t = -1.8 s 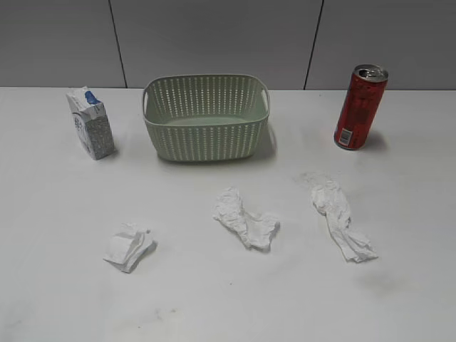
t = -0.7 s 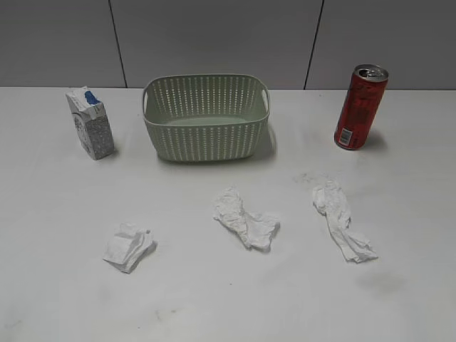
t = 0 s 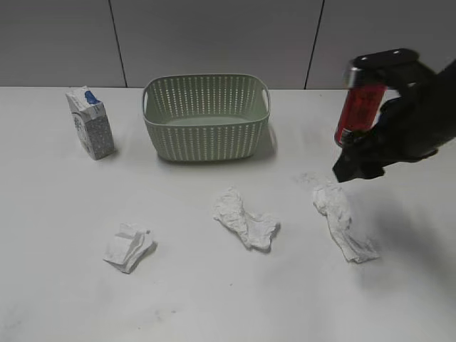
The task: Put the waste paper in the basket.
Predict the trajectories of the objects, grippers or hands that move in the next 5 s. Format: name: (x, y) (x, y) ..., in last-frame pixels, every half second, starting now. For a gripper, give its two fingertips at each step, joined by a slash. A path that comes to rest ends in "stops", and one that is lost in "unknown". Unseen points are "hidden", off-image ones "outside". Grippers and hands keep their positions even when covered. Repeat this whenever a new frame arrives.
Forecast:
long twisted white tissue: (341, 222) (337, 190) (332, 158) (328, 127) (280, 86) (243, 102) (206, 118) stops
robot's right gripper: (344, 171)/(380, 159) (317, 228)/(347, 213) (329, 220)/(332, 219) (311, 128)/(311, 128) (233, 1)/(233, 1) (204, 84)/(236, 72) (210, 41)/(244, 29) (256, 75)/(289, 58) (308, 115)/(343, 95) (365, 121)/(405, 105) (326, 135)/(363, 123)

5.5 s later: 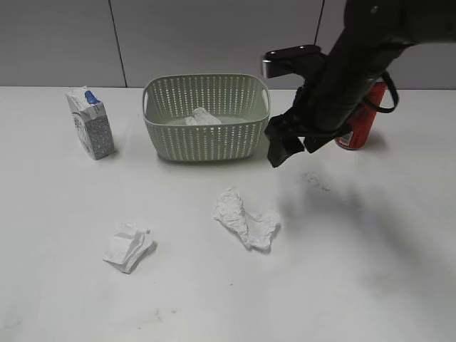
robot's right gripper: (276, 160)/(307, 149) (254, 199)/(282, 188) (265, 200)/(272, 197) (265, 142)/(268, 141) (349, 35)/(354, 33) outside outside outside stops

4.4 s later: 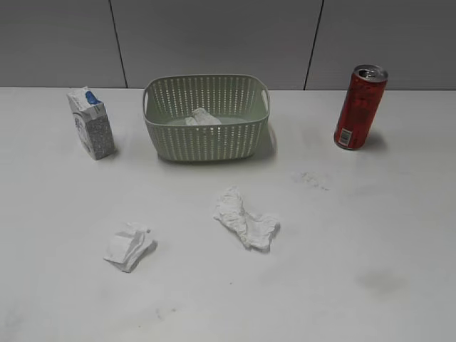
crumpled white tissue: (244, 221) (244, 221) (244, 221) (245, 222) (246, 223) (243, 212) (220, 156) (197, 99) (195, 99) (194, 100) (192, 102)
robot's right gripper: outside outside outside (387, 125)/(426, 113) (240, 182)/(270, 163) (224, 237)/(251, 215) (232, 227)/(242, 219) (193, 119)/(195, 118) (188, 42)/(190, 41) (186, 110)/(216, 90) (218, 54)/(254, 37)

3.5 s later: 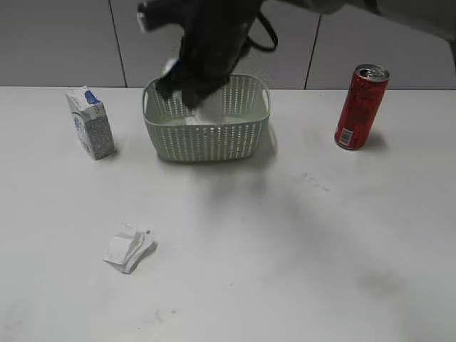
crumpled white tissue: (196, 97) (195, 99) (194, 100) (192, 102) (191, 104) (190, 105) (189, 107) (188, 109) (186, 111) (185, 112) (184, 114)
robot's right gripper: (191, 111)/(193, 110) (189, 46)/(191, 45) (186, 110)/(217, 90) (224, 51)/(260, 34) (379, 32)/(418, 29) (438, 51)/outside outside outside outside stops

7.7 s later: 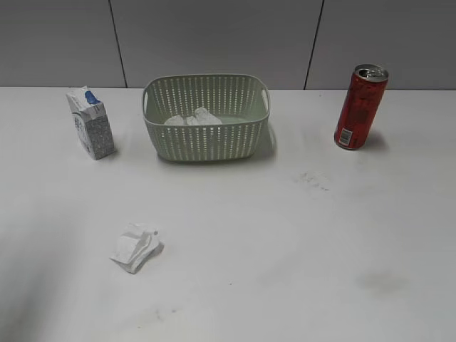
robot's left gripper: outside outside outside outside outside outside outside (79, 164)/(108, 188) (127, 233)/(152, 258) (132, 234)/(155, 259) (134, 234)/(155, 258)

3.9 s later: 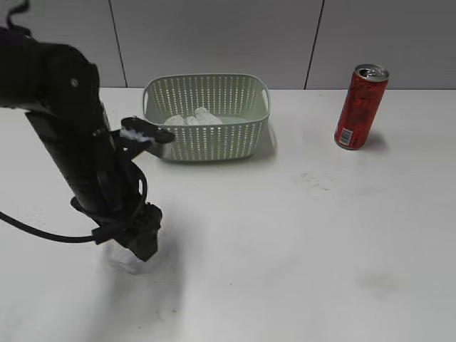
small folded white tissue: (132, 250) (131, 252) (130, 253) (132, 244) (149, 192) (165, 139) (183, 97) (208, 106) (226, 114) stops
robot's left gripper: (125, 227)/(150, 252) (131, 236)/(154, 262) (134, 234)/(155, 257) (132, 240)/(152, 264) (137, 254)/(137, 255) (141, 200)/(141, 200) (196, 63)/(196, 63) (223, 64)/(225, 65) (207, 69)/(237, 93) (149, 28)/(182, 50) outside/(29, 33)

